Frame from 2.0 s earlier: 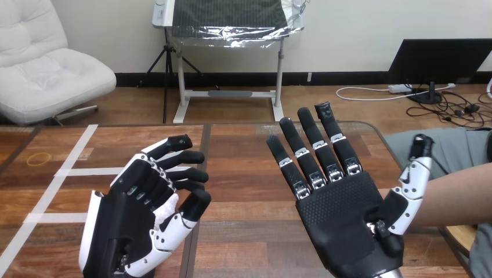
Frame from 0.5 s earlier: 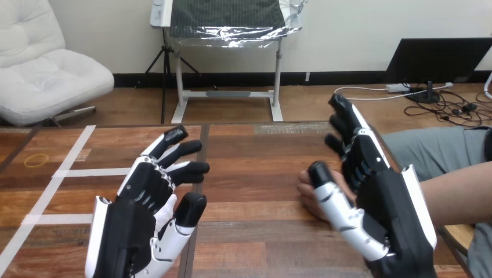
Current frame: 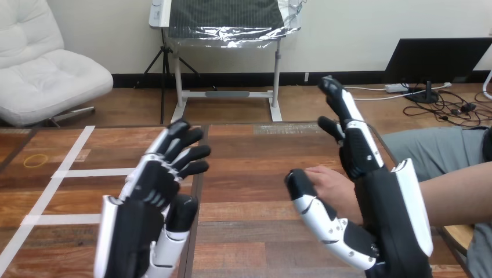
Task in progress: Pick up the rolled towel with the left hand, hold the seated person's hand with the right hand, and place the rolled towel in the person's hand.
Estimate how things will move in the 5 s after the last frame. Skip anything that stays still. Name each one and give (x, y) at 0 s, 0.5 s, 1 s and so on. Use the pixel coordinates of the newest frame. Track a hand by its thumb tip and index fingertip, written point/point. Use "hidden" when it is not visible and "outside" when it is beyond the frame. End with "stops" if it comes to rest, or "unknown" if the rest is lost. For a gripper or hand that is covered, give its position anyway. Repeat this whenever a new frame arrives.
left robot hand: (188, 198)/(185, 122) (185, 199)/(195, 124) (195, 201)/(192, 126) (191, 201)/(158, 124) (183, 200)/(115, 121) (177, 196)/(82, 118) (174, 180)/(85, 110) (174, 165)/(92, 104) (190, 169)/(123, 114) (204, 173)/(141, 126) (205, 180)/(145, 133)
right robot hand: (292, 173)/(324, 78) (294, 172)/(324, 80) (298, 170)/(325, 81) (300, 169)/(325, 82) (301, 169)/(325, 84) (302, 169)/(324, 85) (299, 170)/(322, 90) (296, 173)/(321, 93) (298, 174)/(323, 95) (298, 176)/(324, 98) (296, 179)/(322, 98)

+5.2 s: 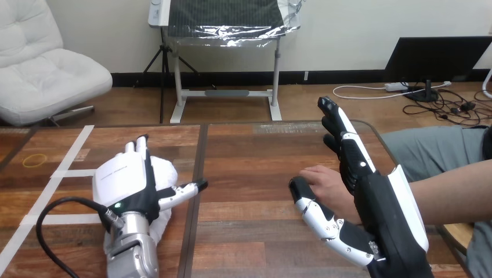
white rolled towel: (141, 209) (138, 207) (134, 207) (127, 207) (123, 207) (122, 207) (121, 207) stops
left robot hand: (206, 183)/(146, 136) (191, 191)/(131, 143) (179, 196)/(117, 147) (171, 196)/(107, 147) (165, 195)/(100, 149) (164, 197)/(103, 160) (160, 197)/(104, 165) (156, 196)/(105, 167) (152, 196)/(106, 169) (149, 196)/(107, 169) (148, 196)/(108, 168)
right robot hand: (295, 180)/(321, 98) (295, 180)/(321, 99) (294, 181)/(320, 101) (294, 184)/(318, 103) (294, 184)/(317, 104) (294, 184)/(317, 104) (295, 182)/(315, 105) (297, 180)/(314, 105) (299, 177)/(312, 106) (299, 177)/(310, 107) (300, 178)/(308, 110)

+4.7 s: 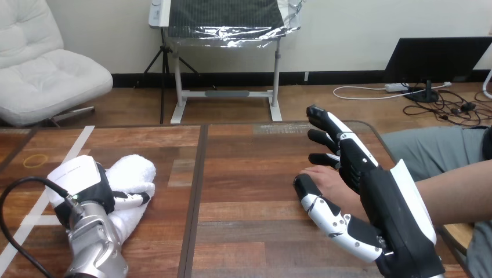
white rolled towel: (119, 204) (121, 203) (129, 201) (147, 203) (168, 206) (189, 209) (204, 215) (212, 217) (220, 208) (235, 182) (244, 163)
left robot hand: (148, 196)/(107, 169) (148, 197)/(108, 168) (153, 199)/(119, 167) (170, 198)/(137, 170) (189, 197)/(156, 174) (208, 196)/(175, 177) (221, 205)/(186, 187) (229, 209)/(194, 190) (239, 200)/(201, 173) (256, 177)/(212, 141) (267, 160)/(218, 121)
right robot hand: (299, 177)/(309, 108) (300, 179)/(307, 111) (299, 181)/(306, 113) (298, 182)/(305, 115) (298, 184)/(305, 116) (298, 186)/(305, 117) (293, 196)/(305, 123) (298, 213)/(311, 133) (314, 223)/(322, 142) (335, 215)/(333, 137) (354, 214)/(344, 140)

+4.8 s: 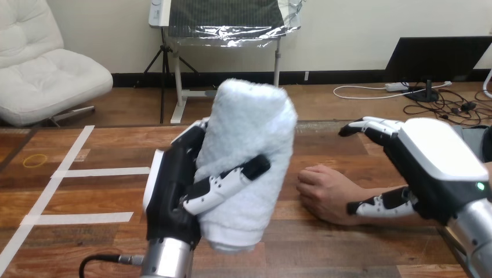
white rolled towel: (244, 164) (243, 162) (241, 160) (239, 159) (236, 160) (237, 162) (233, 163) (230, 163) (225, 167) (221, 173) (223, 180)
left robot hand: (268, 160)/(219, 121) (266, 159)/(217, 120) (264, 158)/(215, 118) (262, 157)/(213, 117) (259, 157)/(211, 118) (259, 158)/(212, 119) (256, 160)/(209, 120) (253, 162)/(206, 120) (248, 164)/(203, 125) (243, 166)/(203, 133) (244, 173)/(209, 144)
right robot hand: (348, 208)/(340, 133) (362, 223)/(349, 151) (375, 238)/(358, 170) (387, 250)/(367, 185) (392, 250)/(375, 188) (393, 247)/(379, 190) (393, 245)/(382, 191) (393, 243)/(386, 193) (392, 241)/(388, 193) (392, 241)/(390, 192) (393, 242)/(392, 190)

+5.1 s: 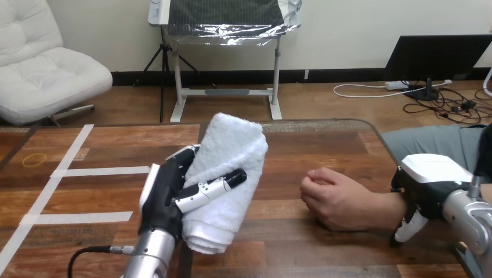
white rolled towel: (224, 182) (233, 180) (243, 178) (261, 171) (282, 160) (291, 151) (295, 148) stops
left robot hand: (244, 174)/(211, 147) (255, 172)/(221, 146) (265, 170)/(232, 146) (283, 162)/(250, 138) (305, 157)/(273, 125) (315, 149)/(282, 117) (319, 145)/(285, 114) stops
right robot hand: (393, 243)/(393, 190) (393, 234)/(396, 180) (394, 225)/(399, 170) (391, 214)/(399, 159) (388, 207)/(398, 152) (388, 204)/(399, 148) (389, 203)/(401, 147) (391, 202)/(402, 147) (391, 200)/(404, 144) (392, 200)/(404, 144) (395, 203)/(401, 143)
person's hand: (307, 173)/(303, 187) (306, 166)/(293, 183) (304, 159)/(283, 180) (303, 147)/(281, 164) (308, 138)/(284, 146) (314, 130)/(287, 130) (317, 127)/(292, 123) stops

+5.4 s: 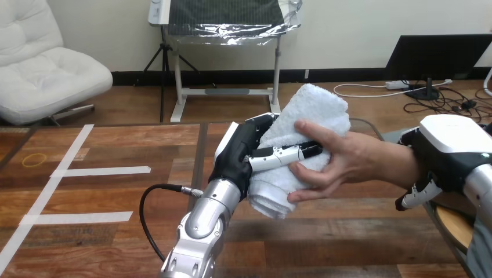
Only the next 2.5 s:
white rolled towel: (298, 151) (302, 154) (304, 151) (306, 143) stops
left robot hand: (321, 147)/(288, 116) (324, 153)/(291, 119) (321, 153)/(293, 114) (314, 148)/(294, 105) (274, 146)/(264, 102) (218, 154)/(210, 115)
right robot hand: (397, 205)/(399, 142) (395, 206)/(387, 134) (392, 207)/(381, 129) (389, 207)/(377, 127) (389, 208)/(380, 127) (397, 209)/(389, 127)
person's hand: (321, 127)/(296, 124) (324, 131)/(300, 129) (328, 131)/(305, 128) (331, 127)/(310, 122) (332, 126)/(312, 119) (333, 130)/(312, 123)

